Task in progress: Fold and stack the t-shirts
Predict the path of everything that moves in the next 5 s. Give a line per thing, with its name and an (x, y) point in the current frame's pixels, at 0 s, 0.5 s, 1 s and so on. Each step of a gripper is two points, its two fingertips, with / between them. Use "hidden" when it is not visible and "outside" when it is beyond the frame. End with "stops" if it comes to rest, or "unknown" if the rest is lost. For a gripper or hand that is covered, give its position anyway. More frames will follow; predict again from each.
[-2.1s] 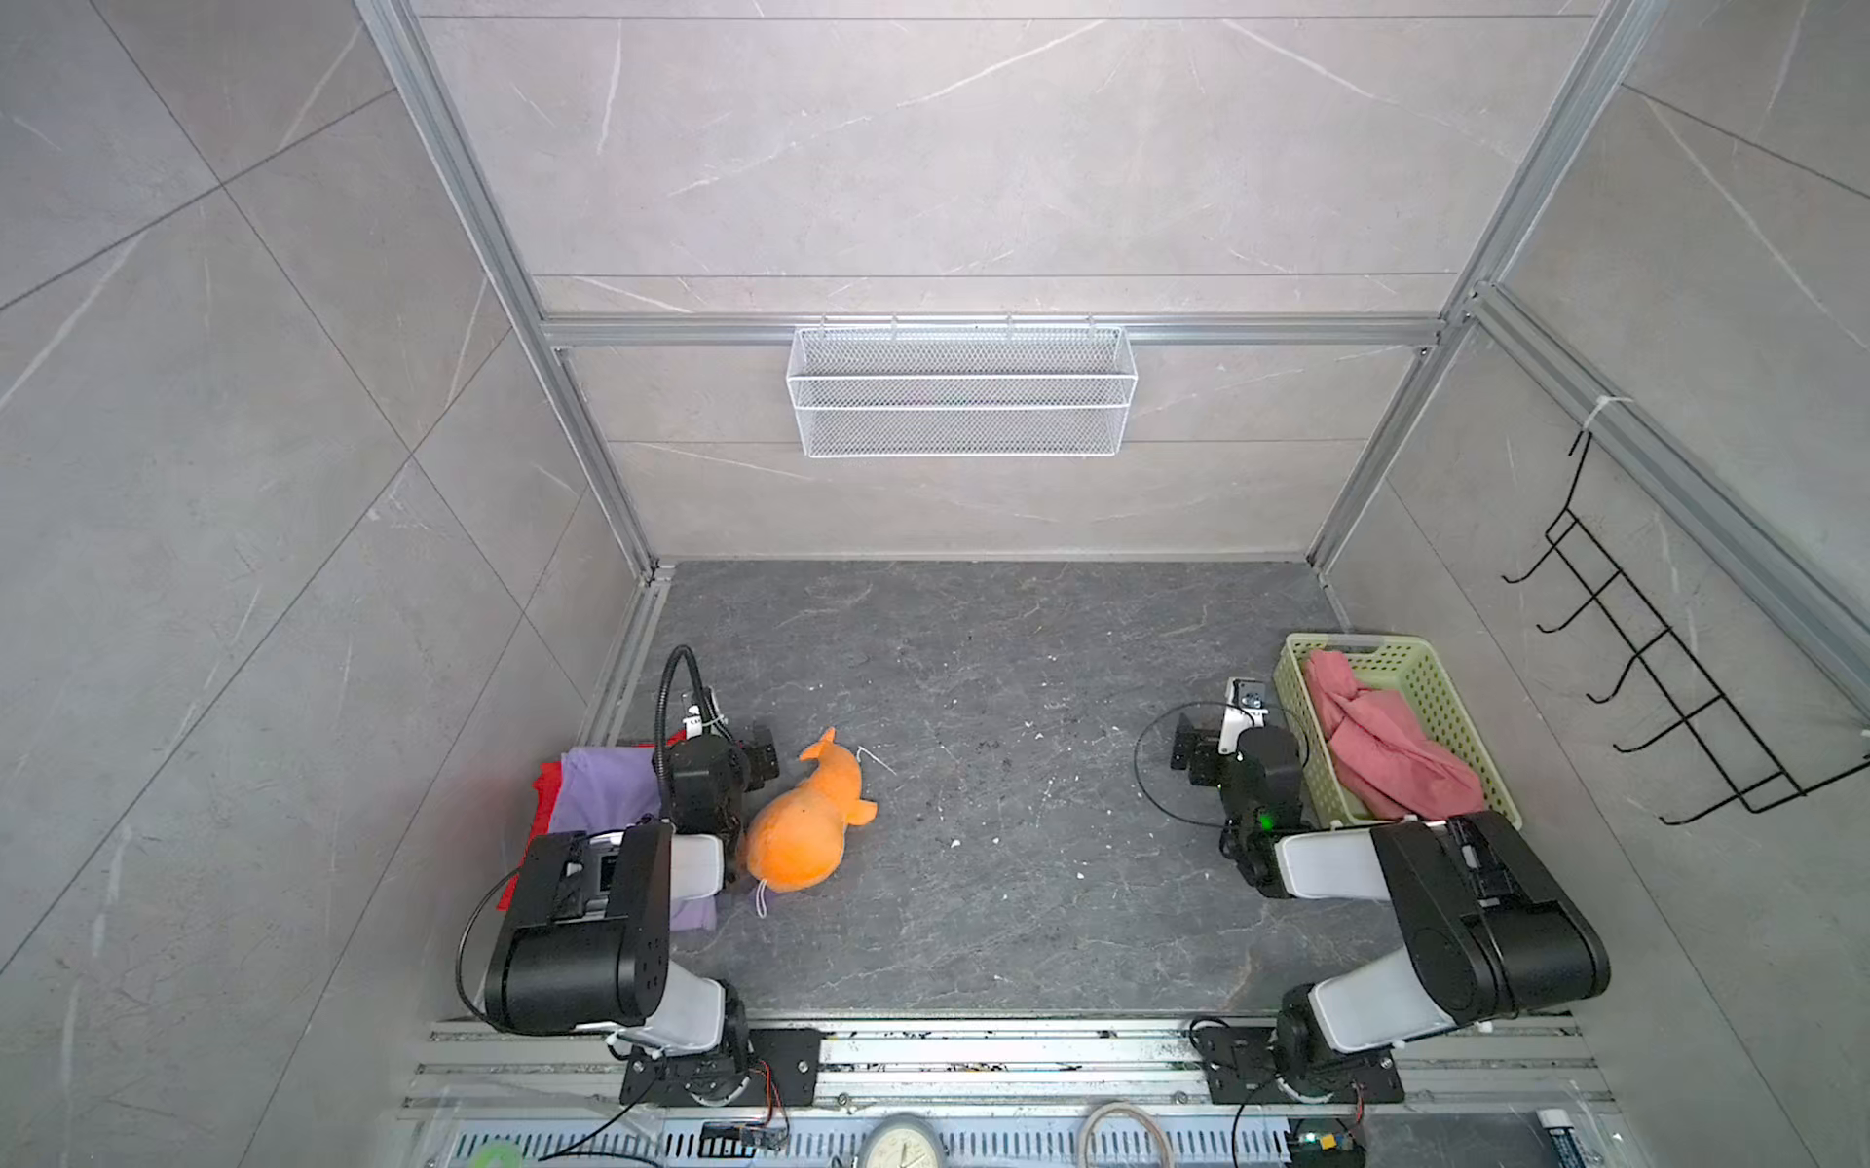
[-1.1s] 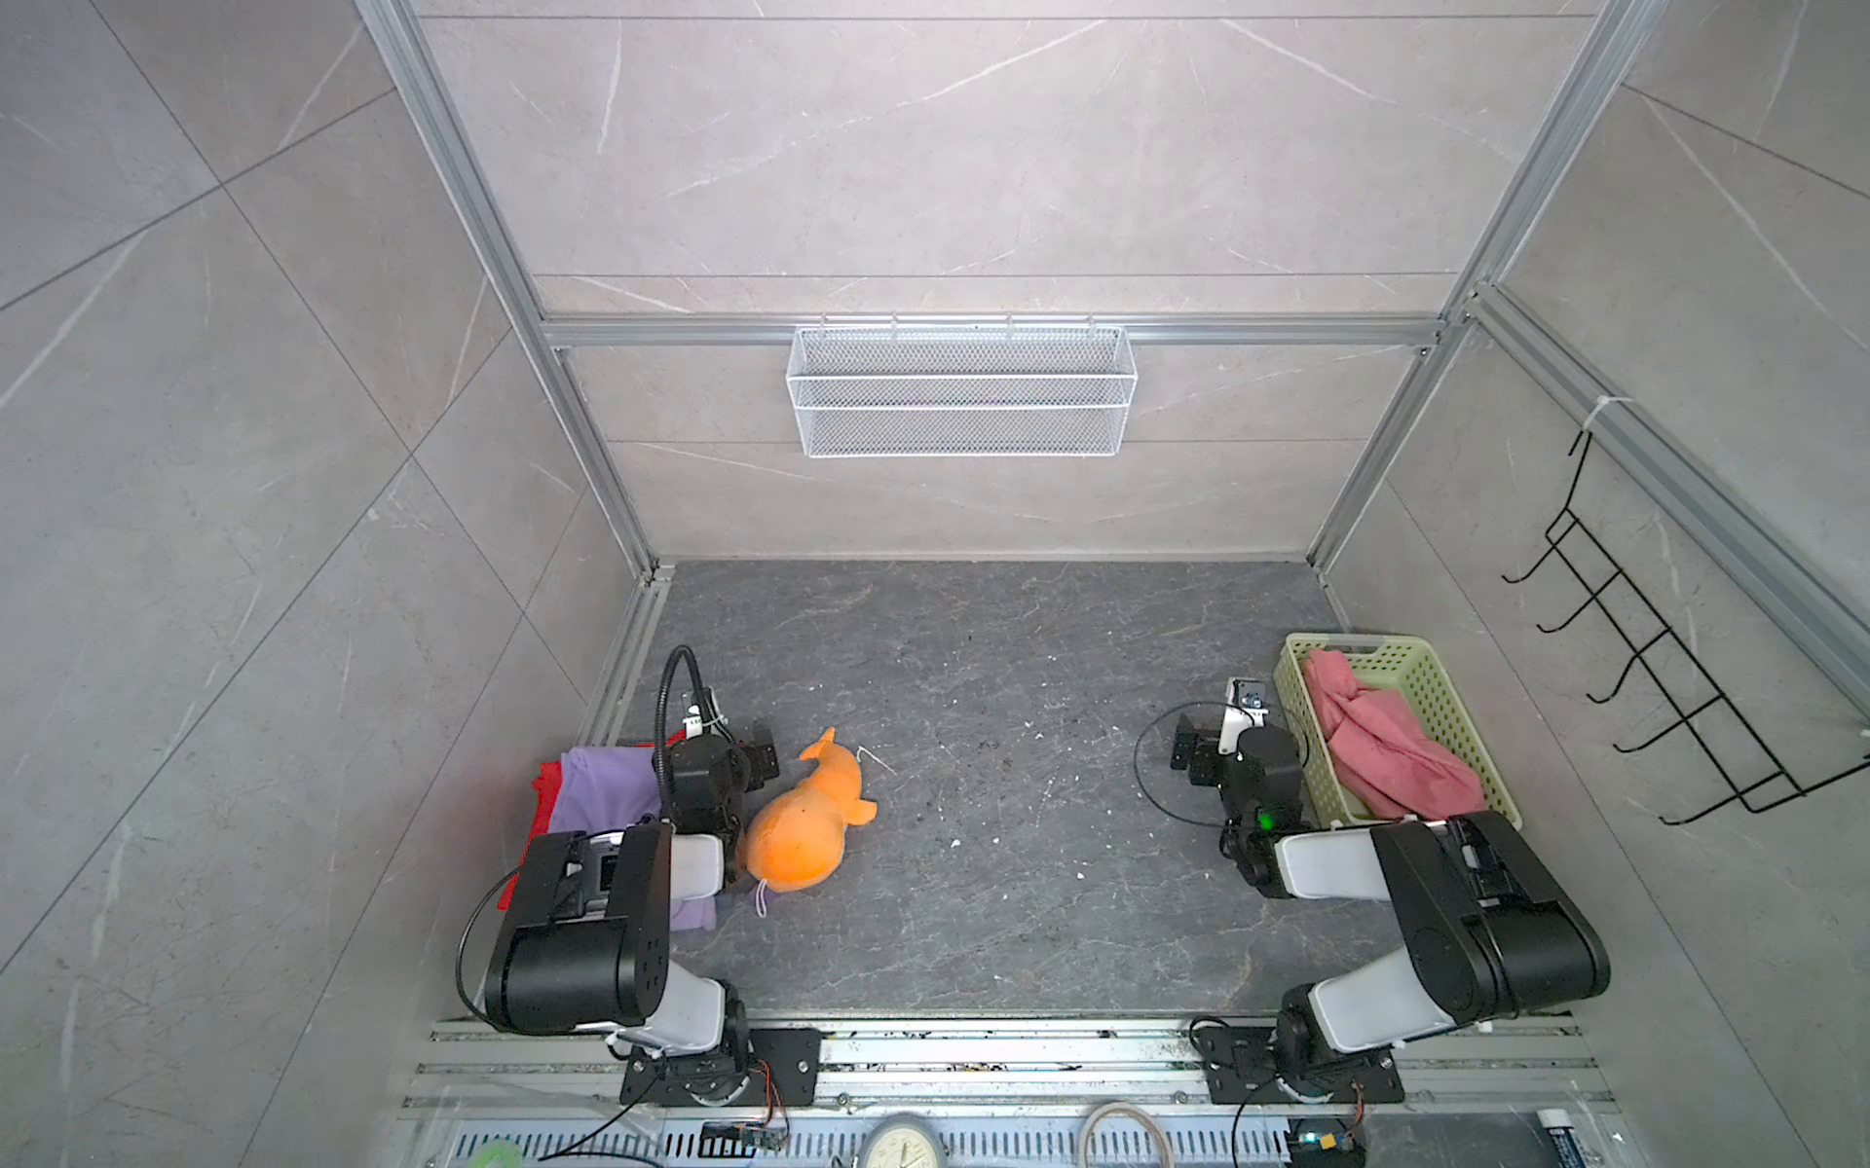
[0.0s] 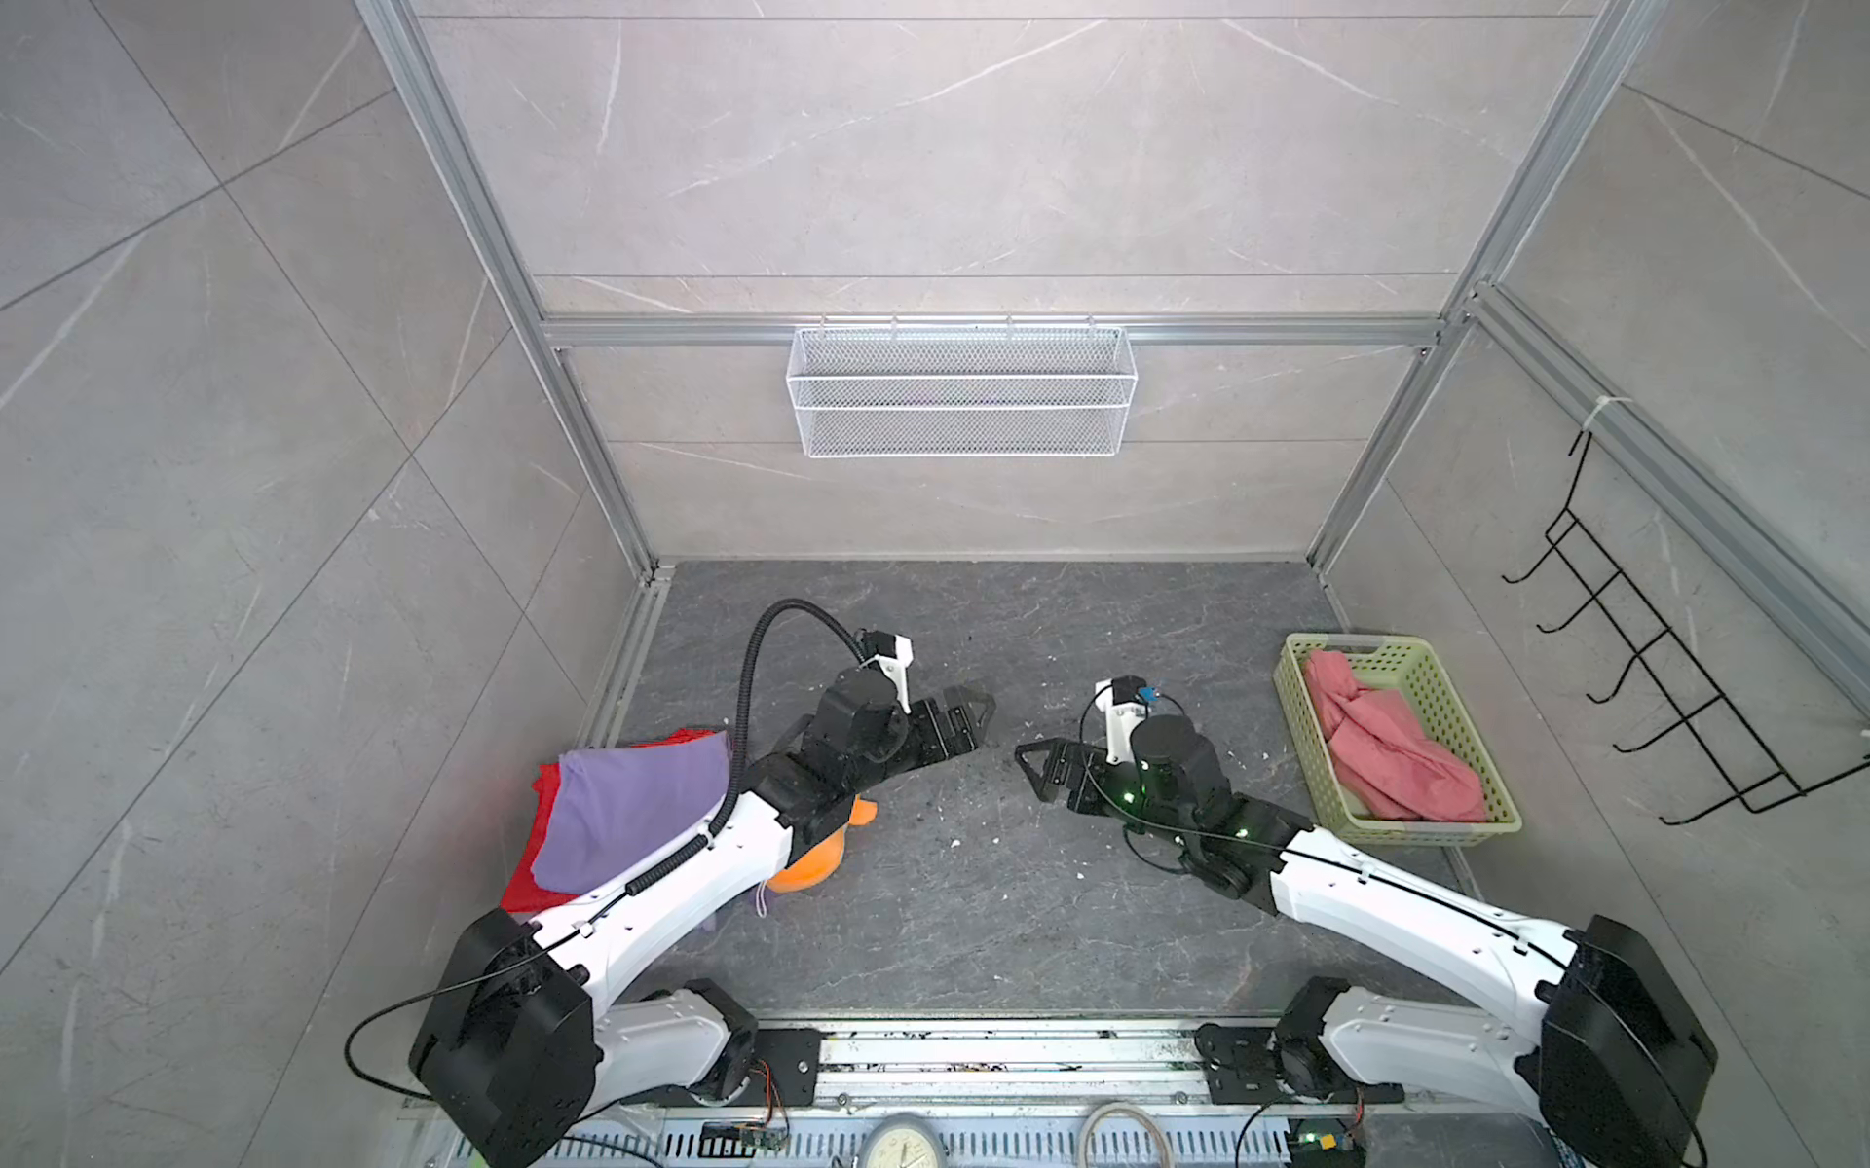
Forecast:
pink t-shirt: (1391, 748) (1391, 748) (1391, 748) (1391, 748) (1385, 714) (1279, 637) (1106, 675) (1078, 750) (1076, 750) (1069, 748) (1061, 738)
robot's left gripper: (928, 715)/(984, 696) (920, 679)/(983, 666) (1031, 636)/(1089, 640) (1074, 639)/(1129, 646) (1076, 651)/(1130, 656) (1057, 635)/(1114, 641) (921, 631)/(988, 632) (913, 696)/(972, 696) (920, 692)/(969, 685) (967, 681)/(977, 679) (957, 621)/(957, 621)
robot's right gripper: (1018, 750)/(1071, 760) (1091, 672)/(1158, 698) (1285, 628)/(1356, 665) (1343, 684)/(1393, 722) (1374, 684)/(1378, 687) (1281, 488)/(1285, 490) (1195, 573)/(1231, 591) (1178, 638)/(1222, 658) (1100, 713)/(1146, 734) (1091, 733)/(1118, 747) (1137, 673)/(1138, 674)

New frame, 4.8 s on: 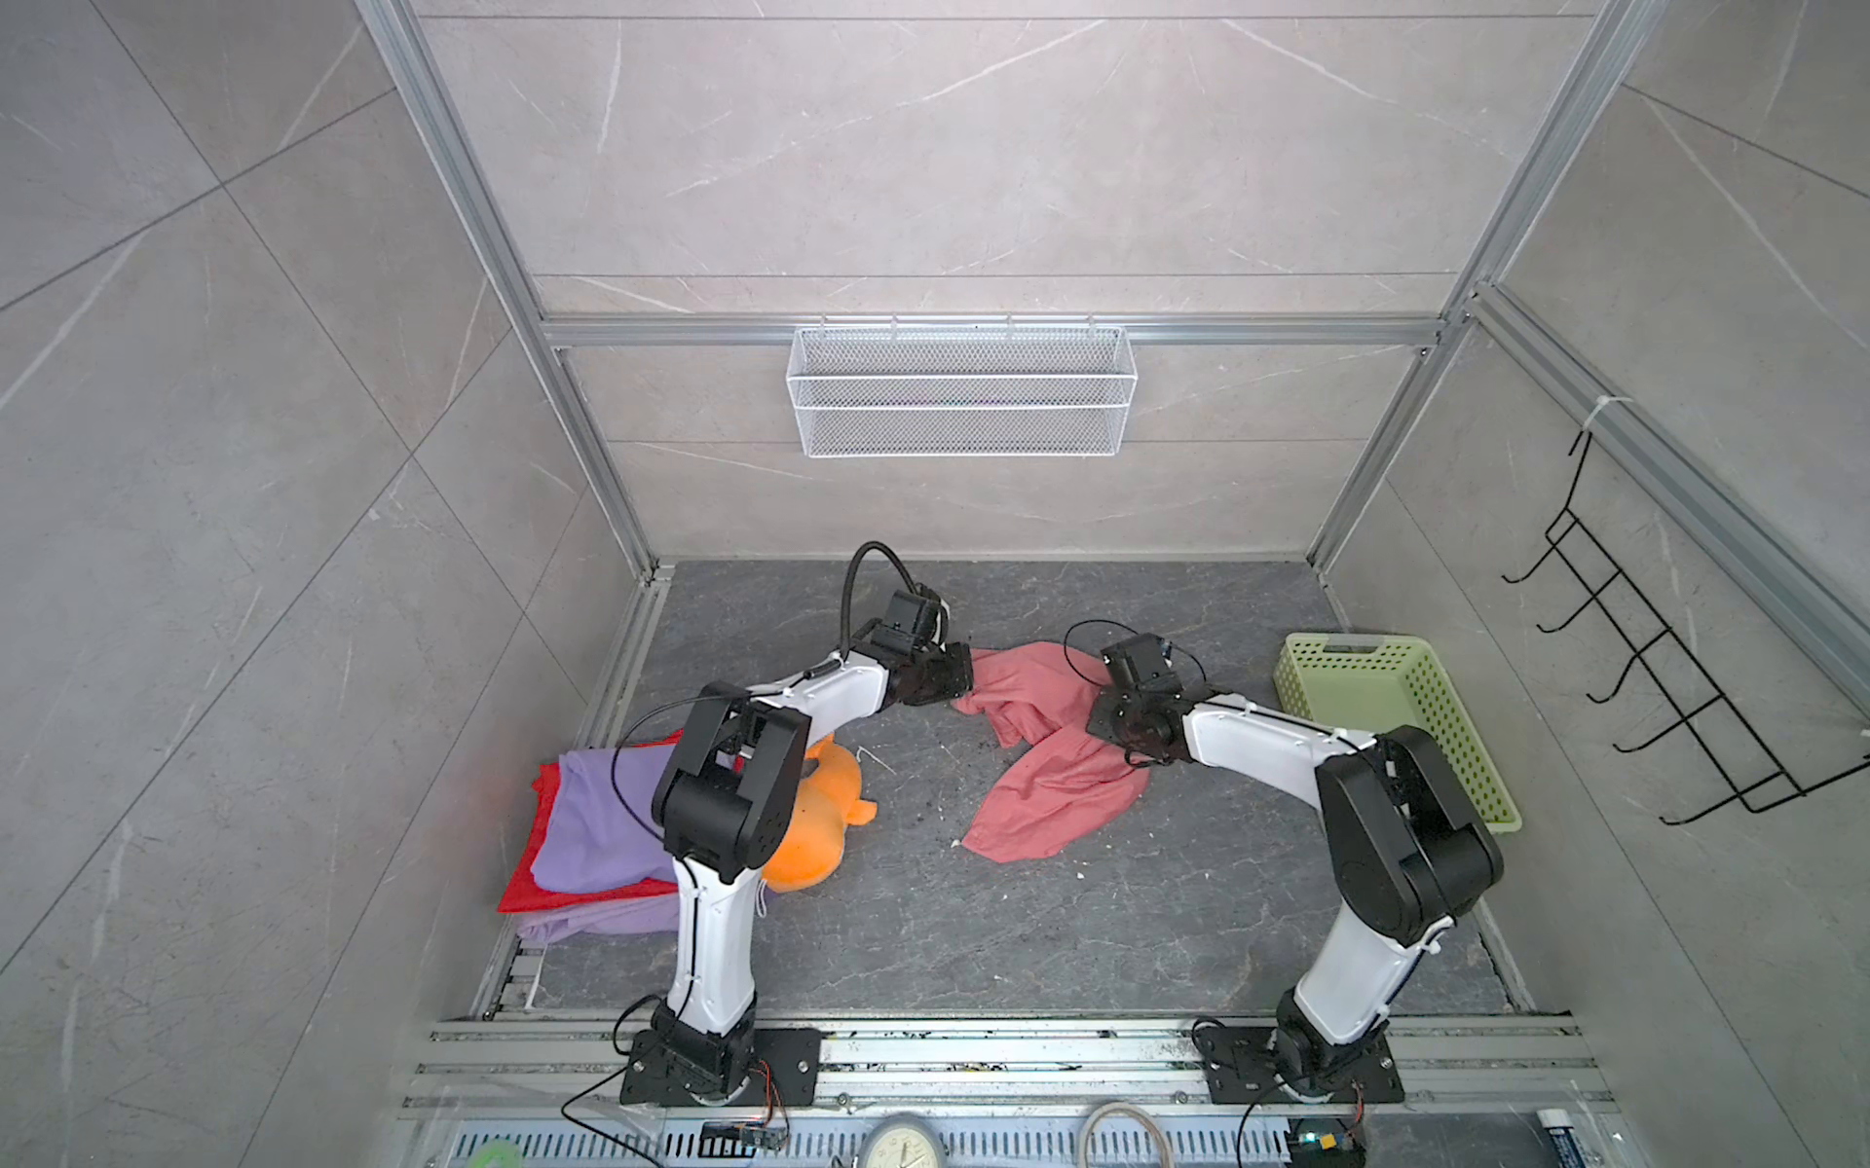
pink t-shirt: (1063, 745) (1056, 728) (1049, 711) (1040, 681) (1024, 694) (1013, 722) (1011, 730) (1011, 730) (1011, 730) (1024, 732) (1041, 737)
robot's left gripper: (970, 671)/(970, 671) (923, 562)/(923, 562) (886, 593)/(887, 593) (912, 598)/(912, 598) (850, 528)/(850, 528) (891, 540)/(935, 536) (873, 645)/(926, 638) (895, 836)/(949, 827) (905, 872)/(954, 864) (952, 823)/(952, 823) (953, 794)/(953, 794)
robot's right gripper: (1111, 719)/(1113, 720) (1173, 566)/(1176, 566) (1169, 531)/(1171, 530) (1165, 579)/(1167, 579) (1240, 533)/(1243, 533) (1163, 614)/(1200, 615) (1120, 669)/(1162, 672) (1046, 760)/(1088, 754) (1055, 752)/(1078, 749) (1083, 749)/(1085, 749) (1081, 765)/(1096, 762)

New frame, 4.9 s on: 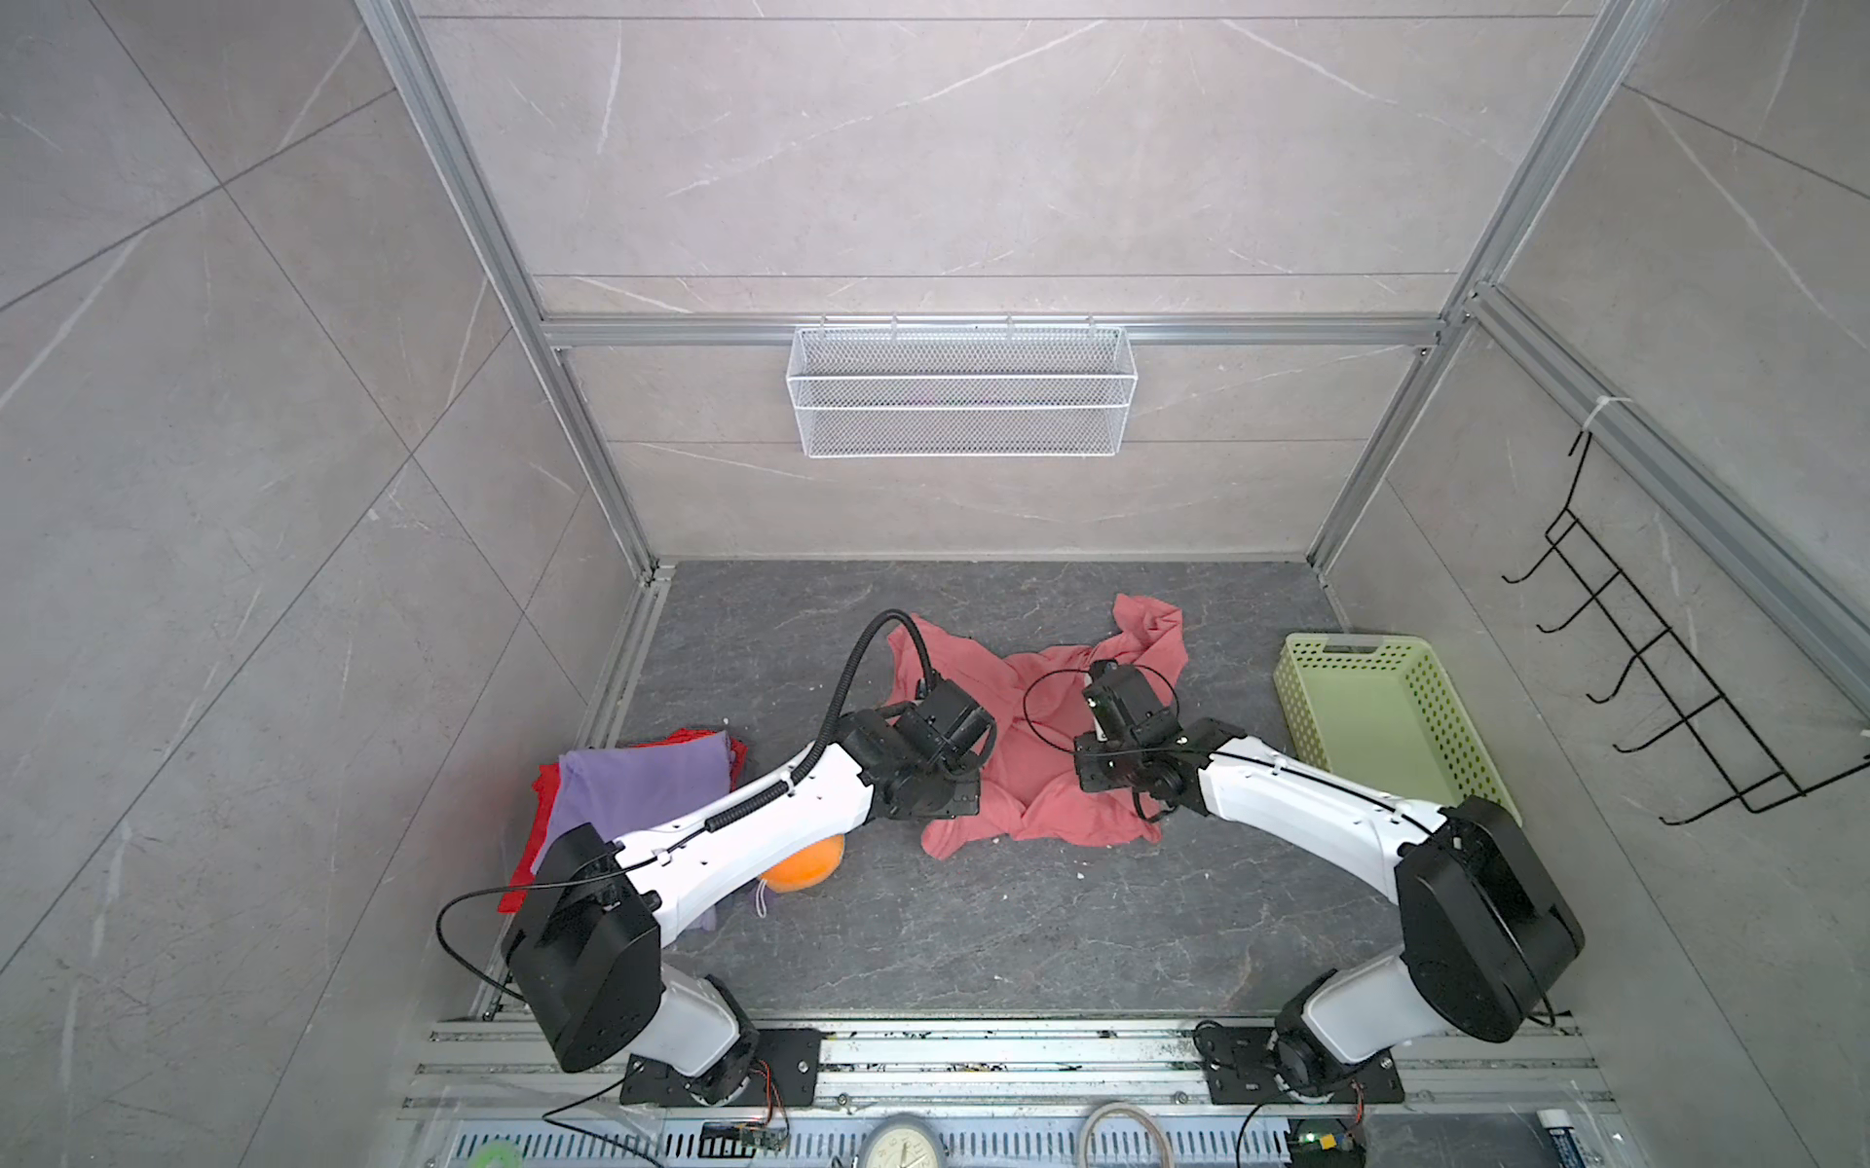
robot's left gripper: (952, 787)/(952, 787) (956, 819)/(956, 819) (956, 818)/(956, 818) (957, 816)/(957, 816) (1024, 688)/(1051, 689) (955, 720)/(983, 716) (1005, 726)/(1024, 723) (1073, 743)/(1075, 743) (1003, 745)/(1031, 746) (1018, 738)/(1045, 737) (1089, 760)/(1113, 761)
robot's right gripper: (1086, 755)/(1100, 753) (1081, 798)/(1100, 795) (1092, 792)/(1107, 791) (1123, 777)/(1125, 777) (1192, 753)/(1194, 754) (1197, 755)/(1199, 755) (1209, 749)/(1211, 750) (1220, 749)/(1222, 749) stops

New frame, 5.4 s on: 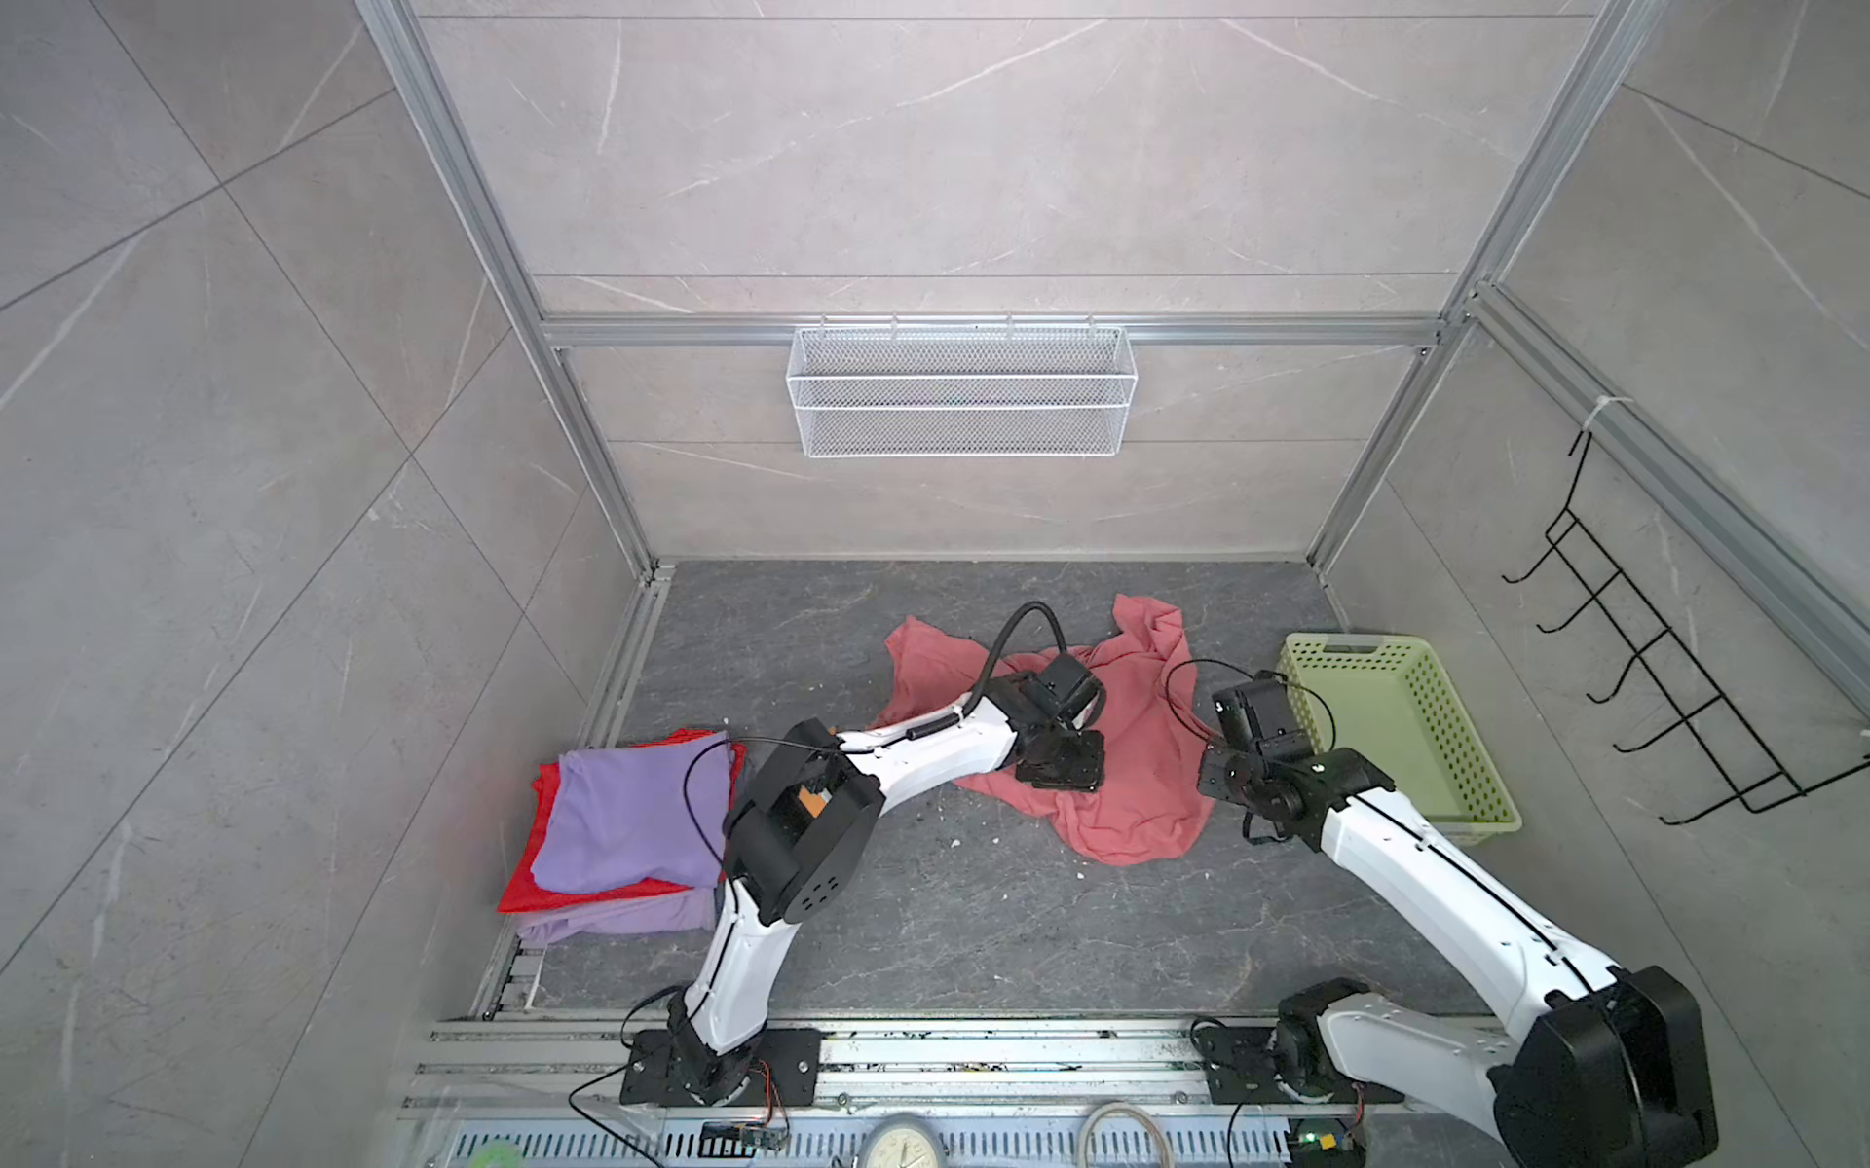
pink t-shirt: (1069, 730) (1069, 730) (1070, 729) (1071, 728) (1072, 727) (1060, 679) (1048, 630) (1043, 586) (1042, 590) (1033, 655) (1032, 719)
robot's left gripper: (1081, 771)/(1107, 772) (1021, 759)/(1050, 747) (1018, 765)/(1040, 749) (1028, 753)/(1028, 753) (980, 659)/(980, 659) (654, 617)/(654, 617) (796, 544)/(796, 544) (736, 377)/(736, 377) (790, 665)/(790, 665) (811, 816)/(811, 816) (813, 846)/(833, 836)
robot's right gripper: (1232, 766)/(1234, 767) (1229, 763)/(1231, 763) (1230, 759)/(1232, 760) (1232, 763)/(1234, 763) (1242, 728)/(1245, 729) (1384, 569)/(1387, 570) (1291, 493)/(1294, 494) (1396, 350)/(1399, 351) (1327, 671)/(1330, 672) (1280, 752)/(1282, 752) (1303, 778)/(1344, 789)

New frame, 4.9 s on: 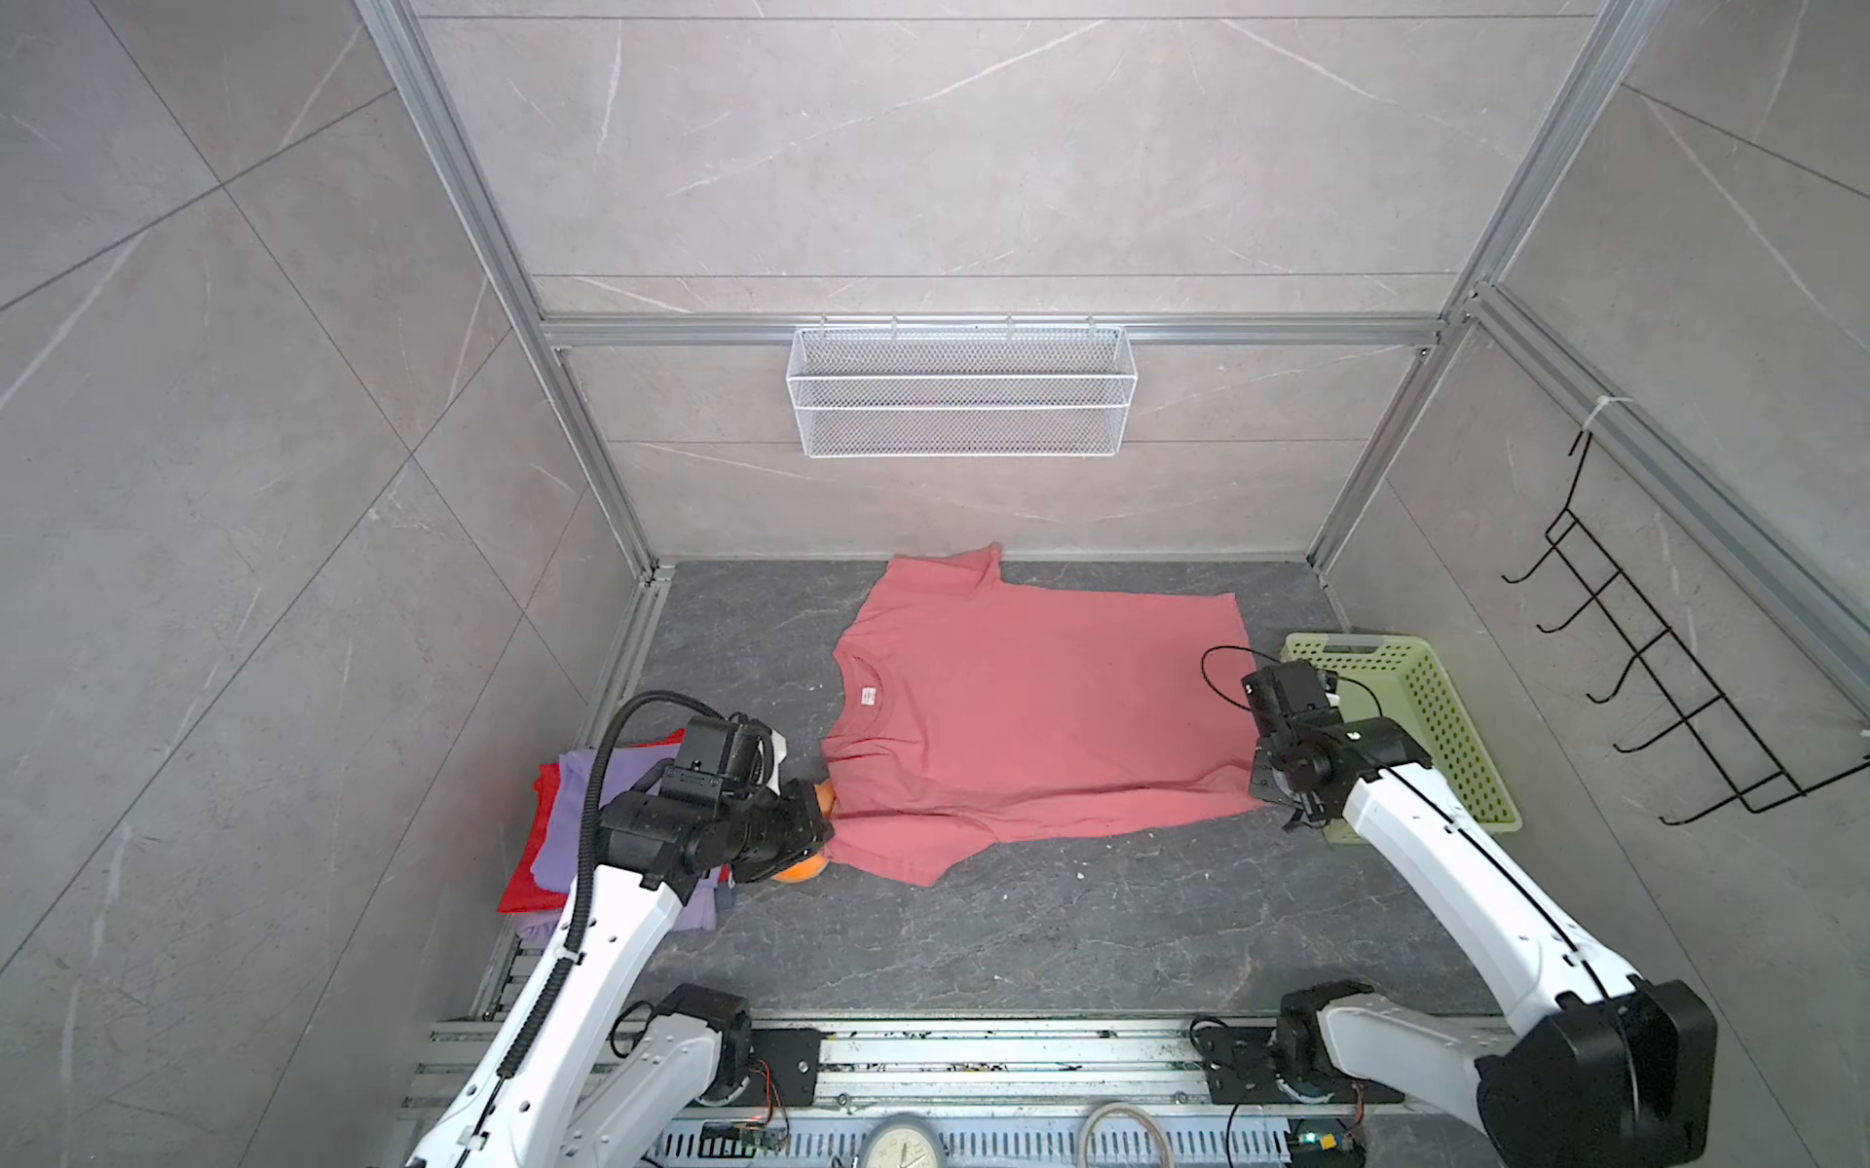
pink t-shirt: (1026, 707) (1046, 745) (1046, 745) (1046, 745) (1046, 745) (1045, 749) (1043, 771) stops
robot's left gripper: (825, 830)/(827, 829) (810, 773)/(842, 758) (899, 652)/(932, 642) (930, 603)/(969, 590) (921, 618)/(959, 602) (906, 639)/(945, 622) (891, 689)/(931, 670) (882, 701)/(923, 685) (866, 601)/(903, 593) (860, 624)/(898, 615) (884, 624)/(885, 624)
robot's right gripper: (1295, 778)/(1314, 783) (1290, 700)/(1340, 721) (1166, 642)/(1206, 658) (1119, 601)/(1177, 626) (1102, 622)/(1157, 646) (1100, 658)/(1154, 678) (1110, 710)/(1162, 734) (1126, 712)/(1180, 734) (1147, 611)/(1210, 630) (1173, 626)/(1233, 650) (1185, 633)/(1235, 655)

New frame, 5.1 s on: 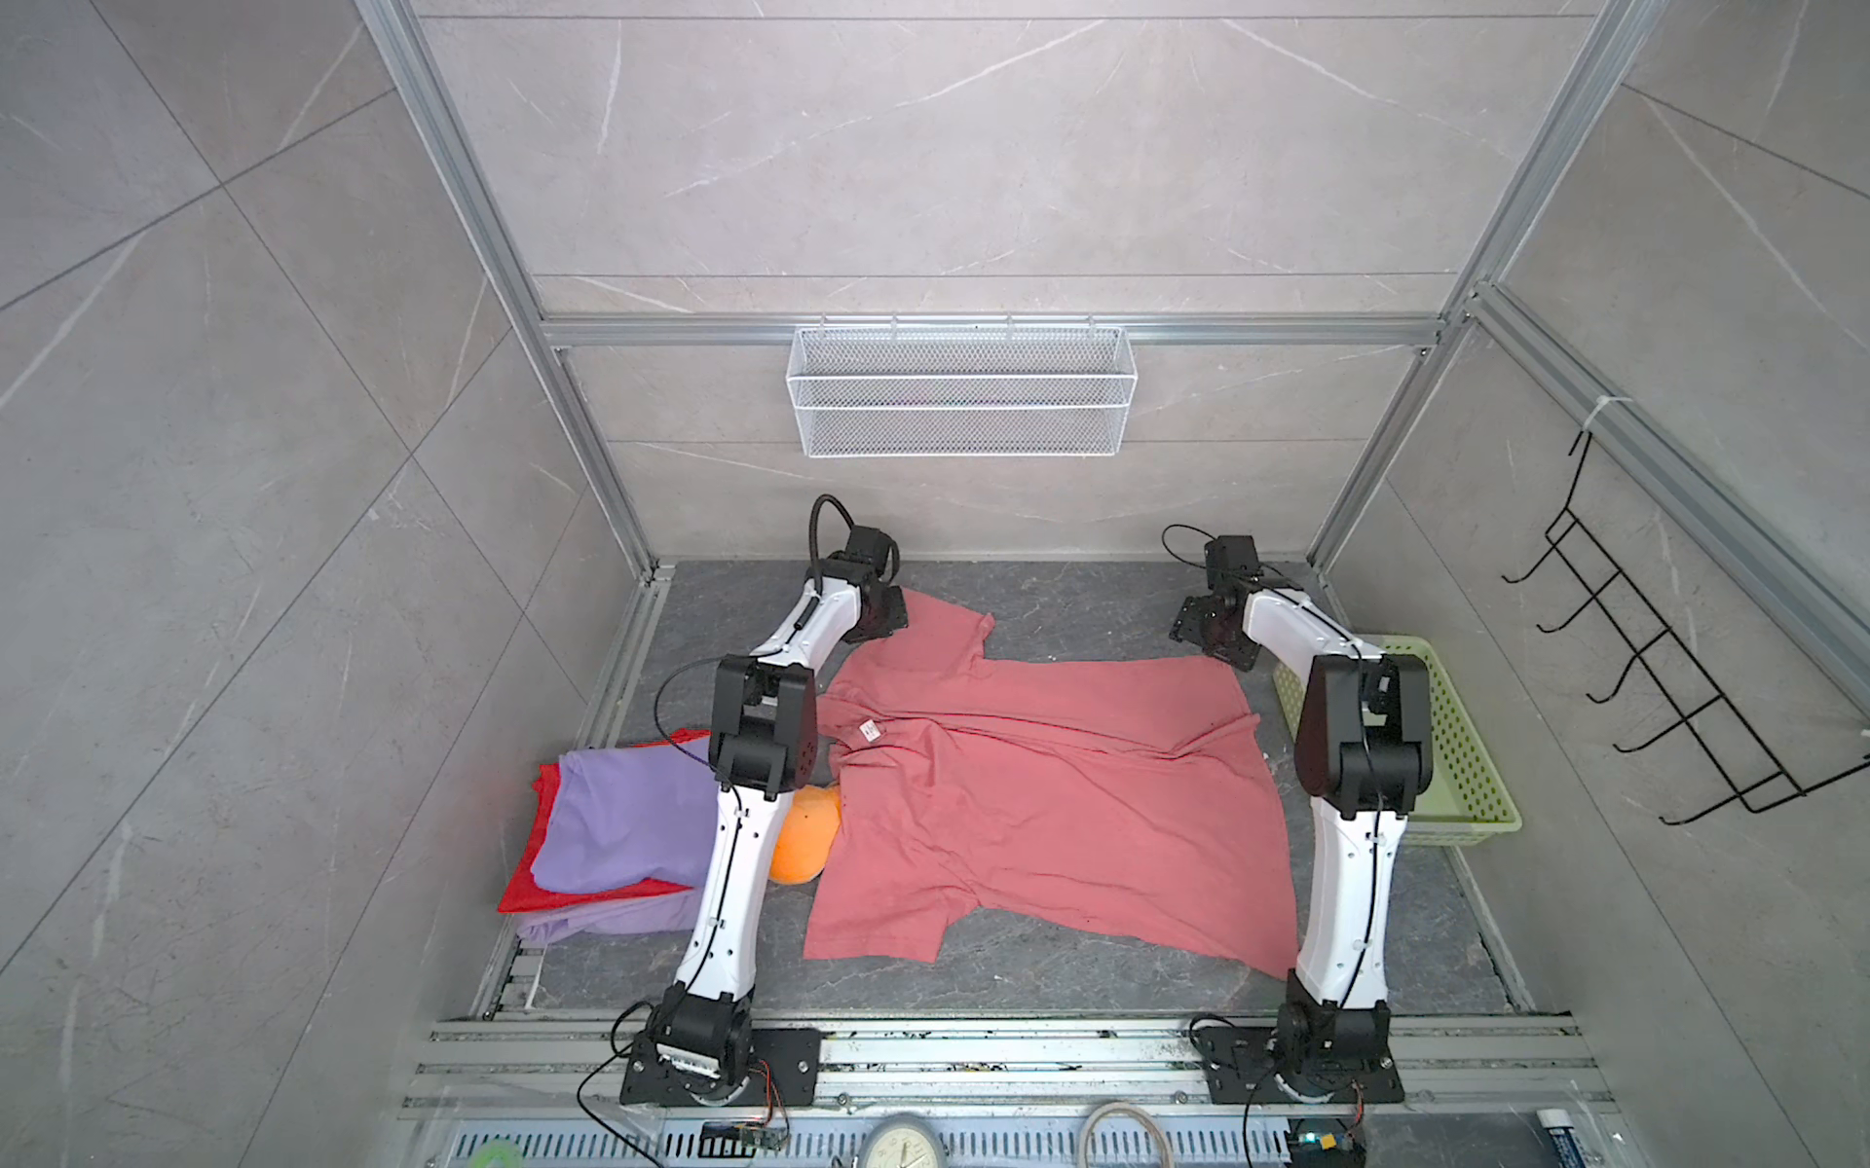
pink t-shirt: (1040, 785) (1043, 771) (1046, 755) (1049, 739) (1044, 755) (1041, 774) stops
robot's left gripper: (885, 623)/(885, 623) (884, 625)/(884, 625) (882, 622)/(882, 622) (863, 529)/(863, 529) (855, 565)/(855, 565) (836, 656)/(860, 652) (815, 612)/(846, 606) (803, 668)/(823, 660) (817, 676)/(830, 669) (826, 670)/(828, 669) (835, 658)/(835, 658)
robot's right gripper: (1185, 634)/(1232, 654) (1204, 657)/(1219, 664) (1213, 660)/(1215, 661) (1243, 561)/(1244, 562) (1237, 578)/(1239, 579) (1233, 658)/(1261, 668) (1230, 658)/(1261, 675) (1217, 669)/(1247, 686) (1216, 649)/(1256, 672) (1225, 646)/(1266, 670) (1234, 645)/(1276, 670)

